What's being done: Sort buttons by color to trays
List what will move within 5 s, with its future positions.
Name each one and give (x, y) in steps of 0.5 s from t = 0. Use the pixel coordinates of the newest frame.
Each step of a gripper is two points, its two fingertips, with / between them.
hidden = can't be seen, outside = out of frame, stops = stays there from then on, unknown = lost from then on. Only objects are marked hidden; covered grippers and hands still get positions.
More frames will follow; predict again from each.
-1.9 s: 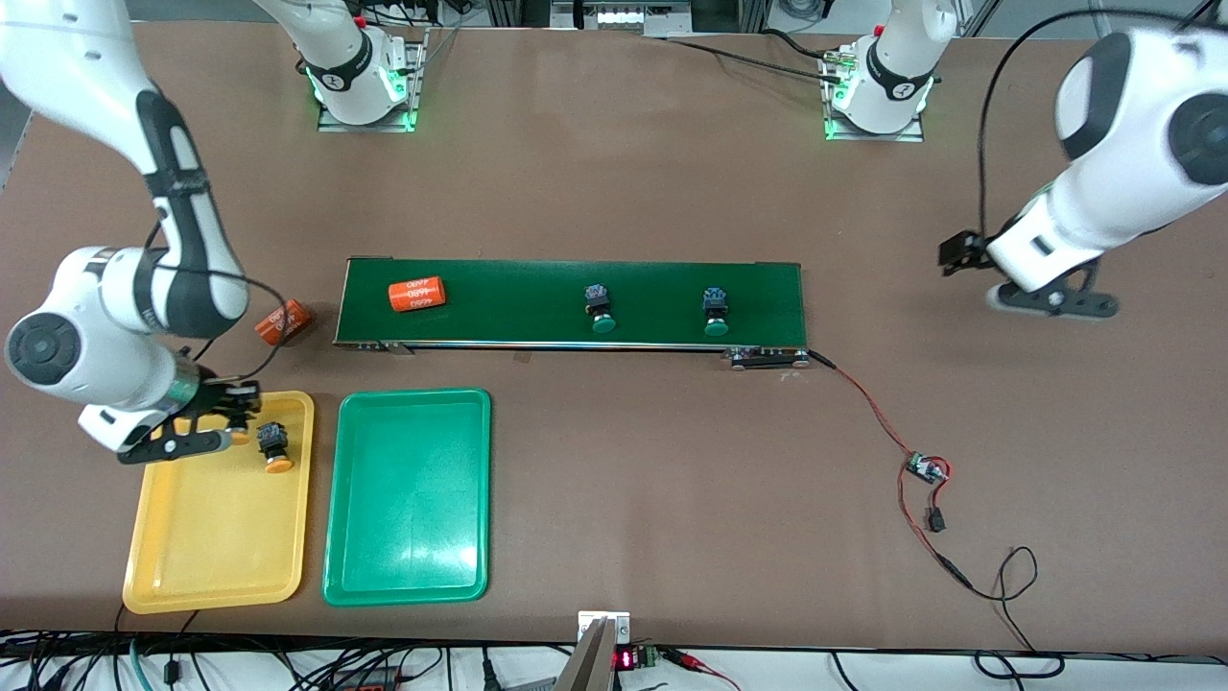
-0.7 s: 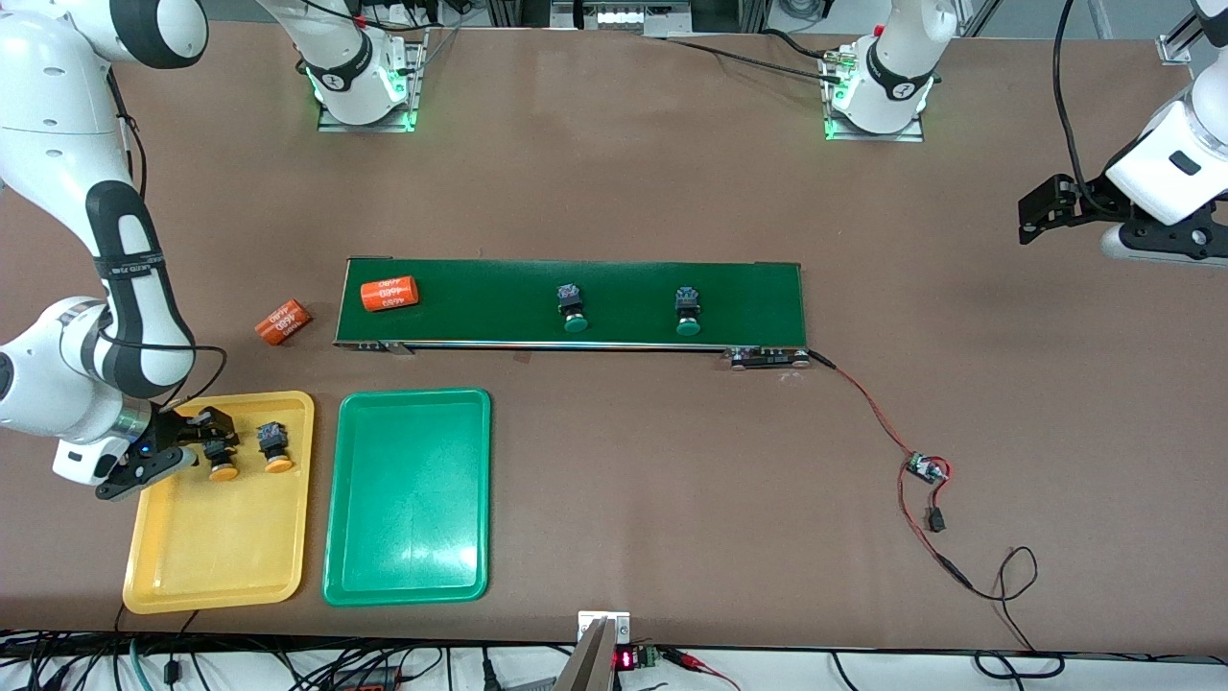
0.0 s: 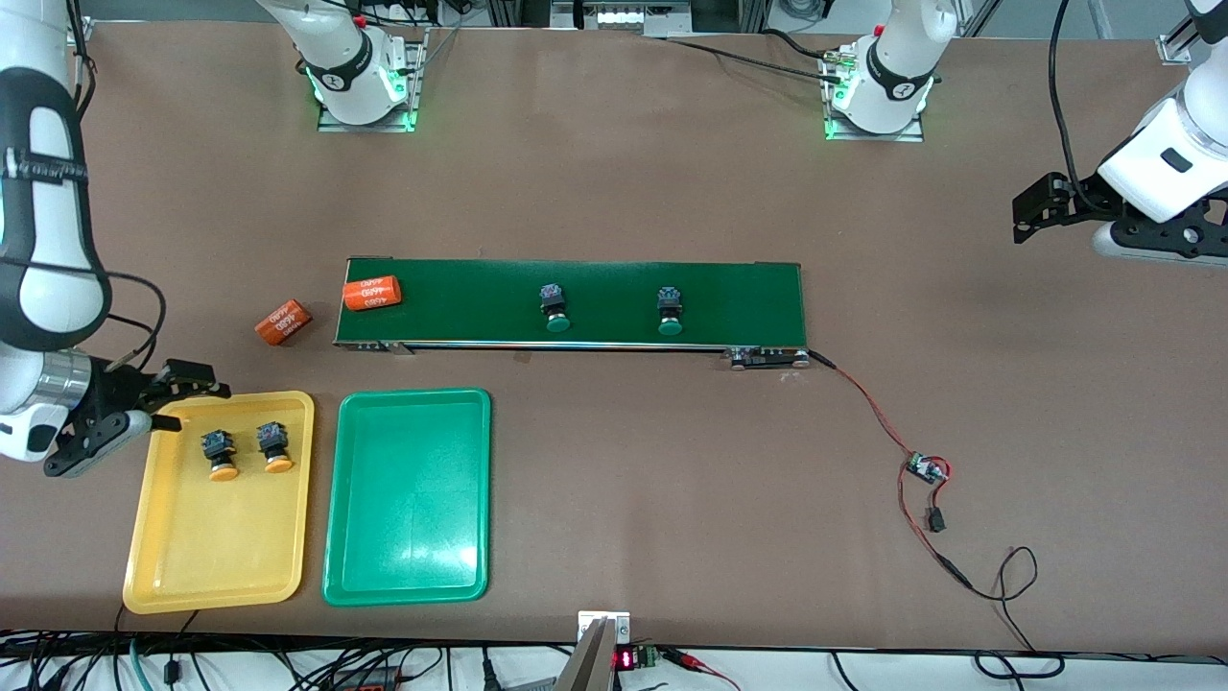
green push button: (555, 307) (542, 307) (530, 307) (518, 307) (507, 307) (495, 307) (484, 307) (472, 311) (451, 343) (399, 412) (390, 438)
green push button: (670, 311) (657, 311) (645, 310) (633, 309) (622, 309) (609, 309) (597, 309) (586, 309) (575, 309) (564, 309) (553, 309)
orange cylinder: (372, 292) (358, 292) (344, 293) (330, 294) (305, 331) (297, 345) (297, 345) (295, 344) (295, 344) hidden hidden
orange cylinder: (282, 322) (282, 322) (282, 322) (282, 322) (269, 311) (257, 300) (256, 299) (262, 304) (267, 309) hidden hidden
robot's right gripper: (182, 422)/(227, 392) (268, 371)/(318, 350) (386, 320)/(439, 313) (442, 294)/(497, 291) (456, 287)/(509, 282) (455, 291)/(508, 287) (454, 300)/(503, 297) (456, 306)/(478, 306) (445, 352)/(469, 352) (381, 425)/(406, 424) (368, 455)/(391, 452)

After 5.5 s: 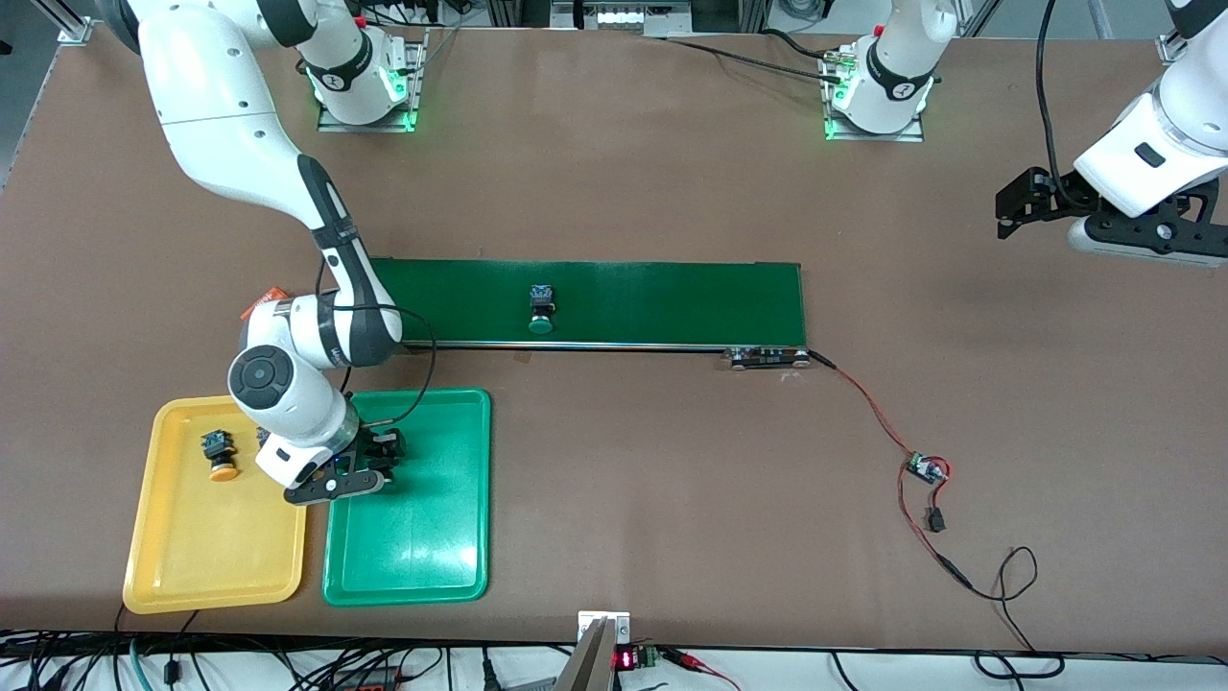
green push button: (541, 309) (529, 309) (518, 309) (506, 309) (495, 309) (485, 309) (476, 308) (462, 337) (435, 405) (430, 452) (430, 465)
robot's right gripper: (350, 467)/(391, 460) (340, 409)/(397, 401) (410, 332)/(467, 330) (466, 292)/(522, 296) (470, 290)/(522, 294) (463, 292)/(513, 297) (470, 299)/(492, 302) (459, 348)/(482, 349) (414, 419)/(437, 418) (419, 459)/(443, 456) (403, 468)/(444, 462)

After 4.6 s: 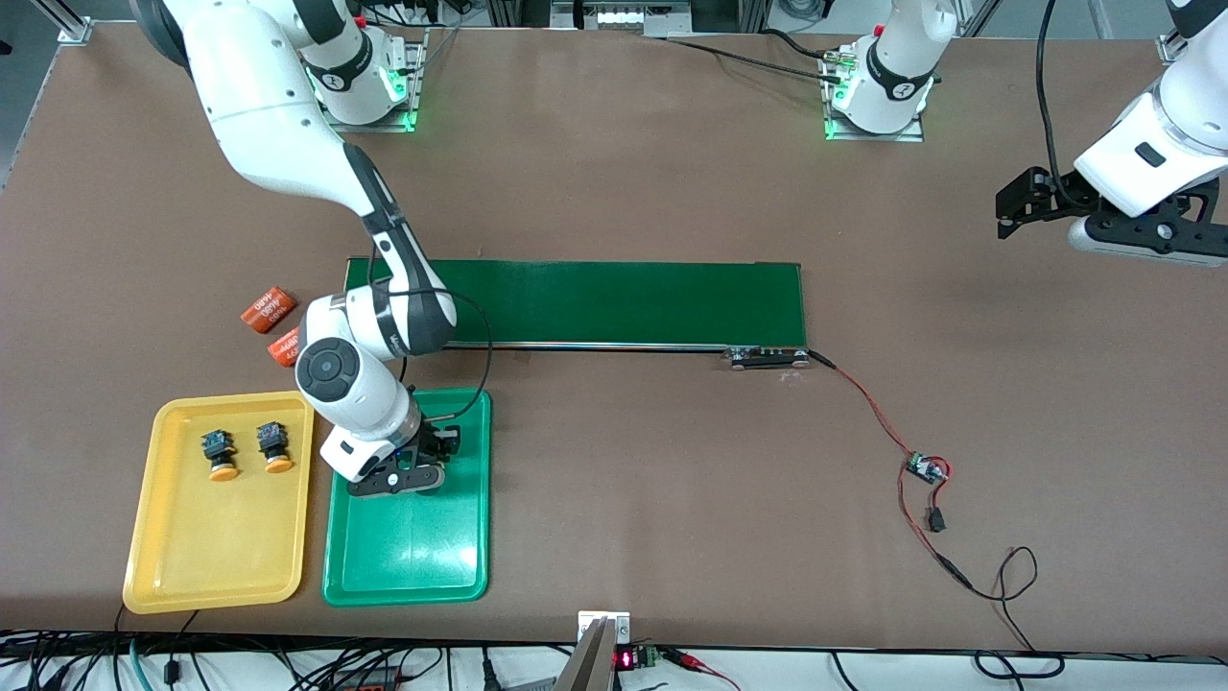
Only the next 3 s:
robot's right gripper: (419, 462)/(442, 458) (399, 467)/(444, 460) (324, 429)/(386, 423) (211, 364)/(280, 365) (63, 306)/(138, 309) (71, 280)/(150, 283) (82, 273)/(158, 275)

